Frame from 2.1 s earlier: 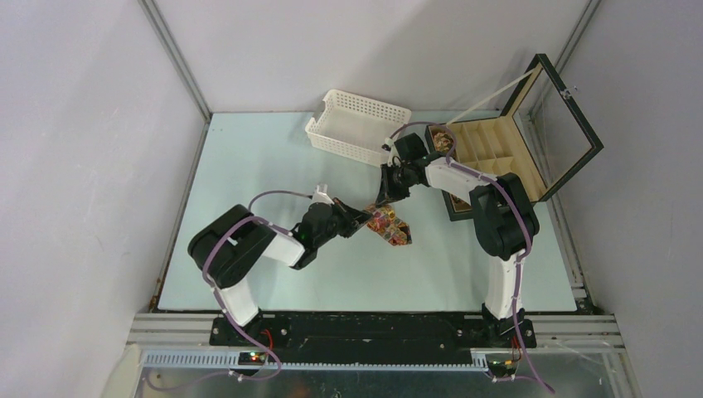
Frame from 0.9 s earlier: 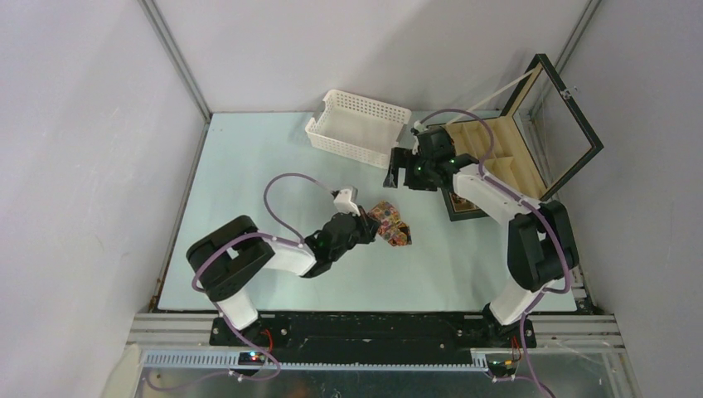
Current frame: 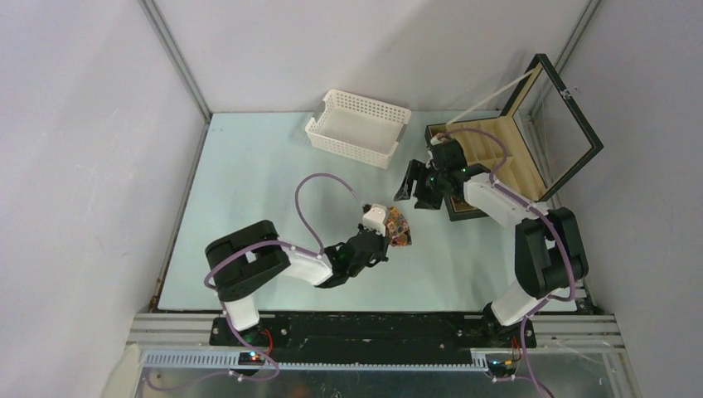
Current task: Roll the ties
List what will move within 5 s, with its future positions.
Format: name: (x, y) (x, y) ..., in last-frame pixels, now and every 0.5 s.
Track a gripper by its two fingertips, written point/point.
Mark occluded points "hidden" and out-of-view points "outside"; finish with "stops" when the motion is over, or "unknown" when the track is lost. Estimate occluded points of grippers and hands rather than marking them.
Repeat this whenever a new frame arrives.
robot's left gripper: (391, 237)/(391, 237) (396, 242)/(396, 242) (396, 244)/(396, 244) (396, 244)/(396, 244) (393, 248)/(396, 249) (382, 241)/(388, 244) (376, 208)/(392, 214) (375, 224)/(392, 232) (376, 218)/(396, 228) (381, 221)/(401, 231) (384, 224)/(403, 234)
robot's right gripper: (396, 198)/(414, 205) (401, 211)/(409, 214) (398, 213)/(404, 215) (397, 221)/(398, 221) stops

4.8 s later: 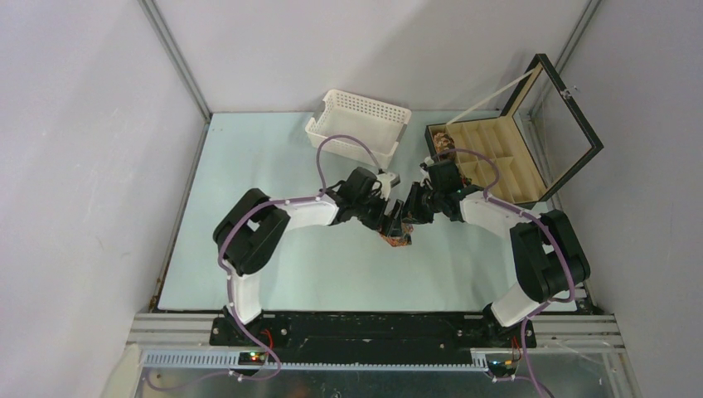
colorful patterned tie: (397, 231) (397, 231) (397, 230) (397, 230) (398, 231) (397, 234) (390, 236) (381, 233) (373, 233) (364, 233) (356, 232)
compartment box with glass lid: (506, 153) (506, 153) (506, 153) (506, 153) (506, 153) (506, 153) (506, 153) (506, 153) (506, 153) (501, 156) (485, 166)
rolled brown and gold tie: (444, 144) (444, 144) (444, 144) (444, 144) (444, 144) (444, 144) (444, 144) (444, 144) (444, 144) (442, 144) (430, 151)
robot's left gripper: (383, 224)/(402, 234) (388, 225)/(403, 234) (390, 227)/(401, 233) (391, 228)/(400, 233) (394, 229)/(401, 234) (394, 232)/(400, 237) (386, 233)/(393, 238) (379, 228)/(386, 233) (366, 230)/(374, 234) (357, 226)/(365, 230) (347, 227)/(354, 230)
robot's right gripper: (396, 219)/(397, 220) (396, 219)/(397, 220) (399, 206)/(410, 210) (424, 191)/(440, 198) (436, 193)/(453, 202) (442, 193)/(461, 204) (445, 198)/(464, 209) (443, 186)/(456, 191) (444, 200)/(458, 203) (444, 202)/(444, 202) (422, 206)/(422, 206)

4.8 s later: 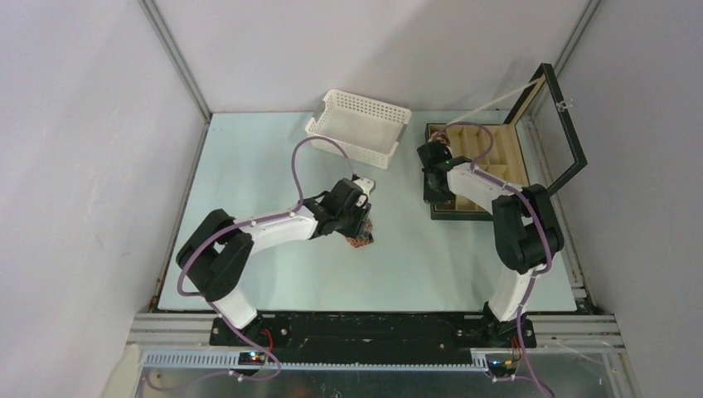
colorful patterned tie: (359, 232) (353, 231) (348, 231) (344, 231) (347, 216) (370, 194) (408, 170) (432, 159) (428, 165) (420, 174) (417, 178)
compartment box with glass lid: (497, 158) (474, 173) (454, 185) (449, 190) stops
rolled brown and gold tie: (440, 144) (419, 157) (400, 169) (395, 173) stops
robot's left gripper: (353, 227)/(361, 231) (345, 227)/(353, 230) (340, 227)/(348, 230) (337, 227)/(346, 229) (337, 221)/(346, 224) (357, 181)/(366, 184) (405, 150)/(415, 152) (429, 157)/(437, 156) (425, 166)/(433, 165) (415, 173)/(423, 172) (408, 174)/(417, 174)
robot's right gripper: (433, 203)/(433, 203) (406, 212)/(406, 212) (384, 234)/(384, 234) (367, 232)/(384, 234) (392, 199)/(413, 205) (437, 185)/(458, 194) (465, 186)/(485, 198) (469, 191)/(489, 203) (468, 194)/(488, 206) stops

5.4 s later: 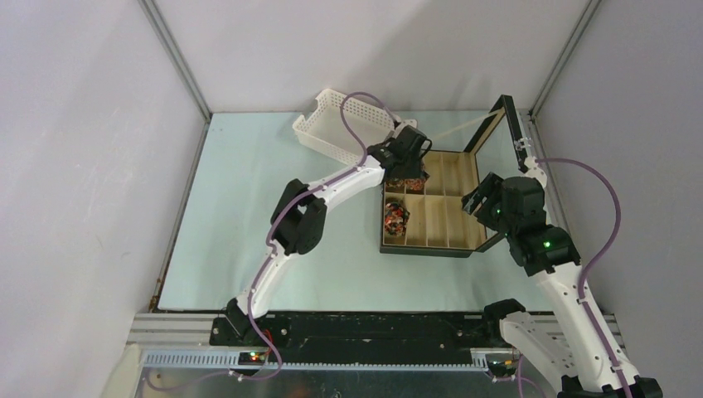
colorful patterned tie: (415, 180) (415, 181) (414, 182) (414, 184) (414, 184) (414, 184) (412, 186) (409, 189) (399, 195) (395, 197) (393, 198)
compartment box with glass lid: (449, 191) (449, 191) (449, 191) (448, 191) (448, 191) (448, 191) (448, 192) (447, 193) (439, 196) (436, 197) (434, 198)
rolled brown and gold tie: (395, 176) hidden hidden hidden hidden hidden hidden hidden (377, 198) stops
rolled red and black floral tie: (397, 219) (397, 220) (397, 221) (397, 222) (397, 222) (397, 222) (397, 224) (395, 227) (388, 236) (386, 239) (384, 241)
robot's left gripper: (410, 174)/(418, 174) (409, 175)/(417, 175) (406, 176)/(415, 177) (407, 177)/(415, 178) (407, 177)/(415, 178) (407, 177)/(415, 179) (404, 180)/(412, 182) (402, 182)/(410, 183) (389, 190)/(397, 192) (386, 190)/(394, 190) (383, 191)/(391, 191)
robot's right gripper: (465, 198)/(485, 210) (465, 198)/(485, 210) (463, 197)/(482, 209) (462, 197)/(481, 208) (461, 197)/(480, 208) (459, 203)/(479, 214) (438, 204)/(460, 210) (435, 178)/(458, 180) (442, 177)/(466, 180) (445, 178)/(469, 182) (449, 182)/(473, 187)

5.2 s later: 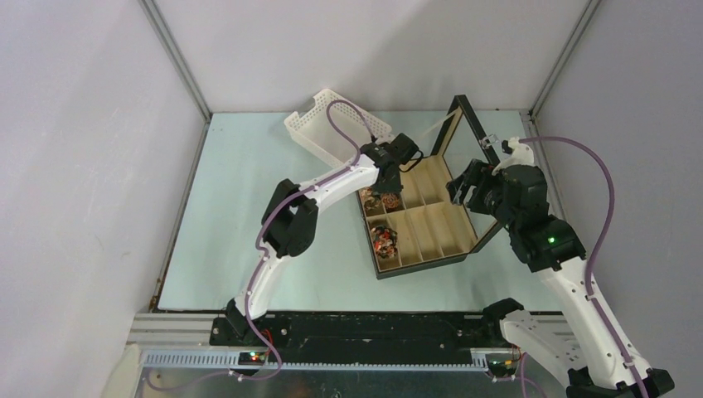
colorful patterned tie: (392, 199) (391, 198) (389, 195) (390, 186) (406, 171) (407, 184) (404, 190) (402, 190) (399, 189) (391, 195) (391, 196)
robot's left gripper: (382, 192)/(390, 191) (381, 192)/(389, 191) (381, 191)/(389, 189) (380, 185)/(388, 183) (402, 158)/(410, 156) (400, 180)/(407, 177) (395, 184)/(403, 181) (389, 183)/(396, 180) (387, 185)/(394, 182) (381, 190)/(388, 187) (381, 190)/(388, 187)

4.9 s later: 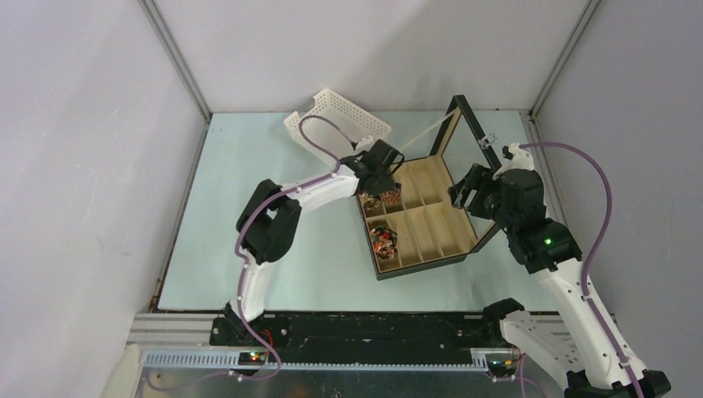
colorful patterned tie: (391, 195) (392, 198) (392, 198) (391, 198) (401, 182) (413, 170) (406, 182) (402, 190) stops
robot's left gripper: (381, 190)/(388, 187) (382, 190)/(387, 188) (383, 189)/(387, 189) (384, 189)/(387, 189) (393, 178)/(396, 177) (409, 166)/(412, 164) (398, 184)/(401, 183) (394, 184)/(397, 182) (391, 185)/(395, 184) stops

